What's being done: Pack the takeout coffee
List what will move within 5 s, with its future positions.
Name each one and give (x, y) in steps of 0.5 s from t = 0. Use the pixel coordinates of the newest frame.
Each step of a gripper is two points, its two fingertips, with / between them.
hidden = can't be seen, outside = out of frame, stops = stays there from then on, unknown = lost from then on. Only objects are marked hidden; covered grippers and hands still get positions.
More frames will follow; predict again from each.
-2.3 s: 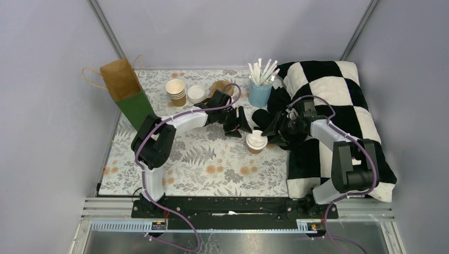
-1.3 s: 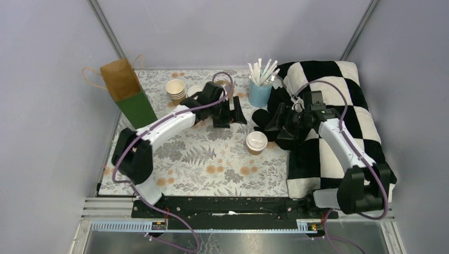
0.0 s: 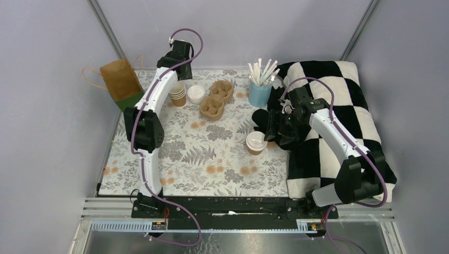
single brown paper cup: (176, 90) (176, 90) (175, 90) (177, 90) (179, 93) (179, 97) (178, 97) (180, 97) (184, 98) hidden hidden
stack of brown paper cups: (177, 94) (177, 94) (176, 94) (179, 93) (181, 96) (181, 100) (180, 100) (181, 100) (185, 105) stops
robot's left gripper: (177, 78)/(186, 77) (179, 86)/(185, 85) (182, 85)/(182, 85) (180, 81)/(180, 81) (182, 81)/(182, 81) (181, 88)/(181, 88) (177, 90)/(177, 90) (177, 90)/(177, 90) (179, 88)/(179, 88) (189, 81)/(189, 81) (215, 126)/(215, 126)

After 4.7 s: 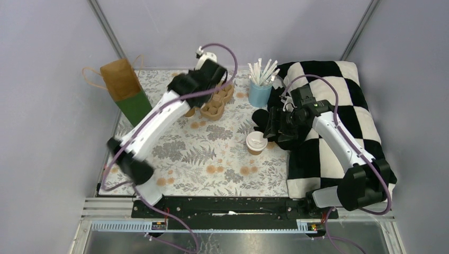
robot's left gripper: (195, 91)/(195, 91) (230, 151)/(230, 151) (247, 170)/(247, 170) (248, 167)/(253, 176) (226, 115)/(245, 123) (198, 80)/(206, 79) (203, 83)/(208, 82) (204, 85)/(207, 84) (204, 87)/(208, 87) stops
robot's right gripper: (263, 137)/(277, 140) (269, 137)/(283, 139) (279, 138)/(297, 142) (280, 137)/(298, 142) (278, 138)/(295, 142) (270, 137)/(286, 141) stops

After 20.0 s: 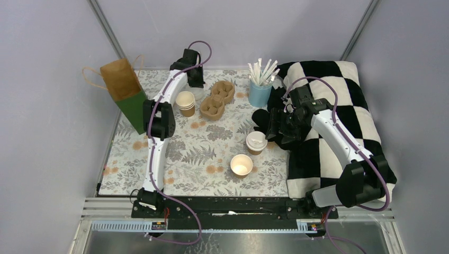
single white cup lid: (196, 91) (194, 88) (189, 68) (215, 71) (231, 87) (236, 95) stops
robot's left gripper: (202, 86)/(202, 86) (200, 83)/(200, 83) (195, 60)/(195, 60) (211, 57)/(211, 57) (233, 81)/(233, 81) (237, 84)/(237, 84) (238, 85)/(238, 85) (239, 86)/(239, 86) stops
robot's right gripper: (266, 138)/(281, 142) (266, 138)/(281, 142) (266, 136)/(281, 140) (255, 107)/(268, 111) (241, 98)/(249, 103) (237, 99)/(243, 104) stops

